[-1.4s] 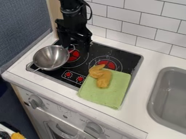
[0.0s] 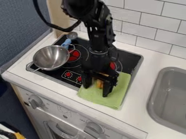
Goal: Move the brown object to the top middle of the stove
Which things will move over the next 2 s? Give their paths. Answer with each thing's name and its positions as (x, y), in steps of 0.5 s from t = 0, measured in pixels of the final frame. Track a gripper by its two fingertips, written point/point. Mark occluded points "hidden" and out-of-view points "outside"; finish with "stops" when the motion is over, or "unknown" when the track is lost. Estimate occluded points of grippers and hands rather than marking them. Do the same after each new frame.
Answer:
brown toy chicken wing: (101, 76) (100, 64) (99, 53) (92, 42) (98, 48)
black robot gripper: (86, 88)/(105, 96) (89, 77)/(103, 84) (91, 66)/(101, 71) (86, 54)/(96, 56) (92, 59)/(103, 61)

